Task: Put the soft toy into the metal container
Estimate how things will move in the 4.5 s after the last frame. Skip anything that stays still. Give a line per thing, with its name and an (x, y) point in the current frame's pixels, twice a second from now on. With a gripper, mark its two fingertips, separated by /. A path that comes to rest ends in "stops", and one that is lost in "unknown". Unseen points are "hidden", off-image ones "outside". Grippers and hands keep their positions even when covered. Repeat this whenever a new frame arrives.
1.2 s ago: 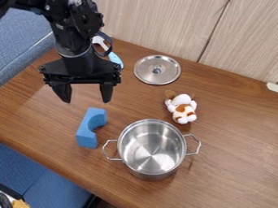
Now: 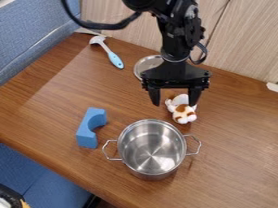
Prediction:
white and brown plush toy: (182, 108) (183, 108) (184, 109) (182, 84) (161, 71) (135, 113) (135, 137) (139, 151) (143, 151) (143, 150)
black robot gripper: (156, 105)/(192, 106) (163, 109)/(193, 110) (170, 113)/(195, 114) (169, 90)/(194, 89) (146, 76)/(176, 76) (120, 113)/(151, 118) (121, 136)/(150, 142) (125, 149)/(154, 157) (124, 146)/(161, 154) (123, 129)/(163, 135)

